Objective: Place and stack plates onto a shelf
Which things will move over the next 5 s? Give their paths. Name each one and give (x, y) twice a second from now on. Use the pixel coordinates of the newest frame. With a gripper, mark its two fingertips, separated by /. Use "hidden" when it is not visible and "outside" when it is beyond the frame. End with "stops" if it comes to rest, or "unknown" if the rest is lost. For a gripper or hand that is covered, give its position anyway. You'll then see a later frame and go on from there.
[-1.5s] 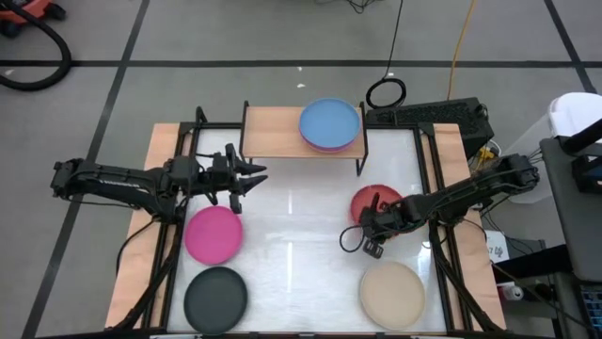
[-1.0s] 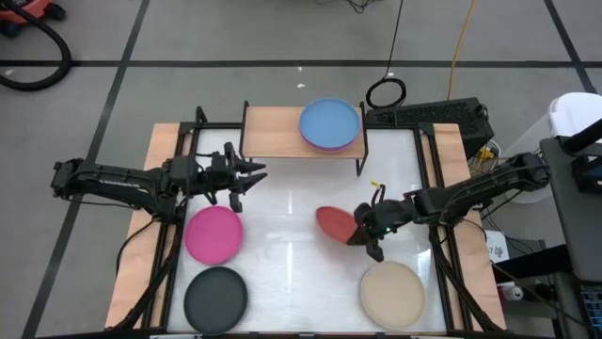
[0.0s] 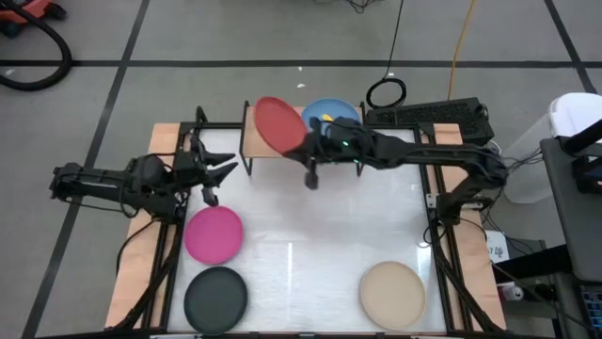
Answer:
robot's left gripper: (236, 155)/(238, 162) (235, 155)/(237, 162) (235, 155)/(238, 162) (235, 155)/(238, 162) (235, 155)/(238, 162) (241, 155)/(244, 162) (250, 175)/(253, 181) (243, 206)/(243, 216) (237, 210)/(230, 220) (232, 211)/(225, 220) (225, 214)/(224, 214)
robot's right gripper: (284, 153)/(284, 153) (270, 152)/(270, 152) (277, 152)/(277, 152) (276, 152)/(276, 149) (270, 156)/(271, 149) (290, 178)/(290, 168) (331, 203)/(332, 193) (346, 204)/(347, 195) stops

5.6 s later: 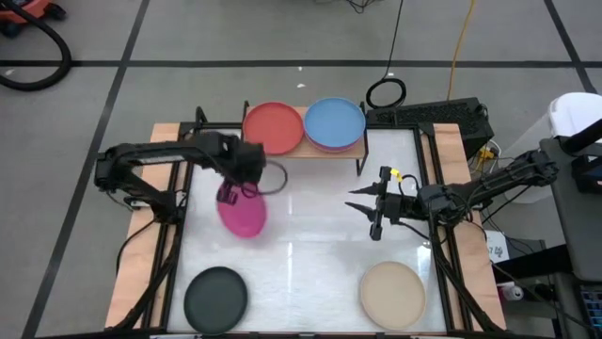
pink plate: (241, 204) (263, 138) (272, 119) (273, 131) stops
robot's left gripper: (242, 178)/(242, 179) (245, 100)/(246, 100) (253, 110)/(253, 110) (250, 114)/(253, 116) (250, 94)/(254, 98) (242, 108)/(244, 116) (250, 150)/(251, 158) (259, 155)/(261, 163) (262, 158)/(264, 166) stops
robot's right gripper: (346, 199)/(348, 190) (346, 198)/(348, 189) (346, 198)/(348, 189) (346, 198)/(348, 189) (346, 199)/(348, 190) (348, 198)/(350, 189) (348, 194)/(350, 186) (347, 214)/(346, 206) (370, 254)/(368, 248) (380, 264)/(379, 258) (377, 264)/(375, 257)

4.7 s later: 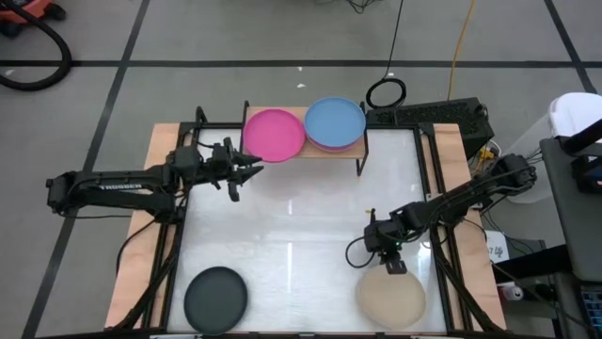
beige plate: (391, 297) (394, 299) (392, 299) (386, 295) (369, 282) (321, 210) (292, 163) (273, 132) stops
robot's left gripper: (262, 159)/(264, 167) (262, 160)/(264, 168) (263, 161)/(264, 169) (263, 161)/(264, 169) (262, 160)/(263, 168) (242, 149)/(243, 158) (233, 145)/(235, 154) (235, 146)/(237, 155) (238, 149)/(239, 158) (244, 161)/(245, 169) (256, 210)/(254, 218)
robot's right gripper: (380, 264)/(378, 257) (377, 266)/(375, 259) (378, 269)/(377, 262) (378, 263)/(377, 261) (371, 250)/(371, 250) (327, 198)/(327, 198) (316, 95)/(316, 95) (292, 107)/(292, 107) (296, 104)/(298, 101) (297, 105)/(301, 96) (328, 158)/(329, 147)

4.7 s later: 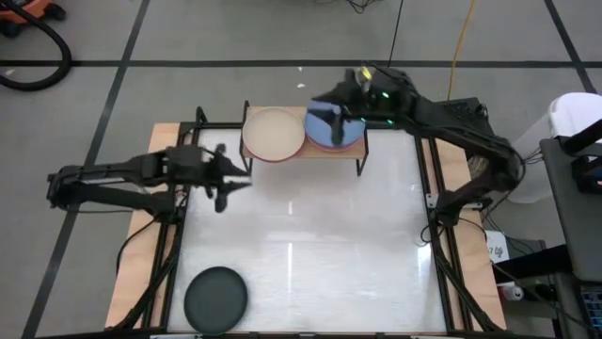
dark green plate: (215, 300) (215, 300) (215, 300) (216, 299) (231, 277) (250, 232) (265, 180) (280, 129) (277, 131) stops
robot's left gripper: (251, 175)/(251, 183) (255, 230)/(251, 238) (239, 264)/(235, 271) (236, 271)/(232, 277) (238, 267)/(237, 267) (252, 136)/(253, 137) (257, 97)/(257, 97) (260, 112)/(261, 114) (248, 99)/(253, 105) (230, 104)/(232, 113) (221, 143)/(222, 153)
robot's right gripper: (308, 110)/(311, 101) (335, 175)/(336, 164) (349, 195)/(350, 184) (350, 195)/(351, 185) (350, 195)/(351, 185) (350, 195)/(351, 185) (350, 195)/(351, 185) (349, 196)/(351, 186) (350, 197)/(351, 187) (376, 193)/(376, 183) (393, 187)/(393, 177)

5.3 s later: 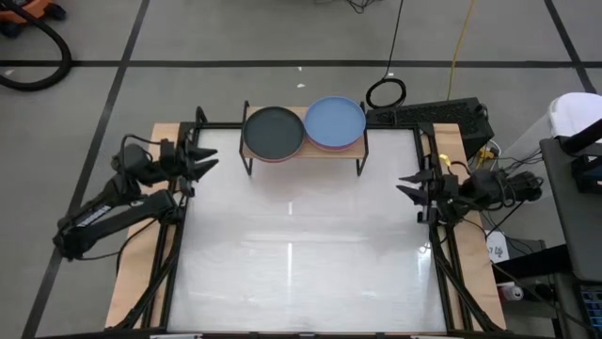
robot's left gripper: (218, 151)/(219, 160) (227, 162)/(227, 169) (236, 176)/(236, 176) (238, 178)/(238, 178) stops
robot's right gripper: (398, 185)/(398, 179) (393, 187)/(393, 187) (386, 184)/(386, 184) (379, 195)/(379, 195) stops

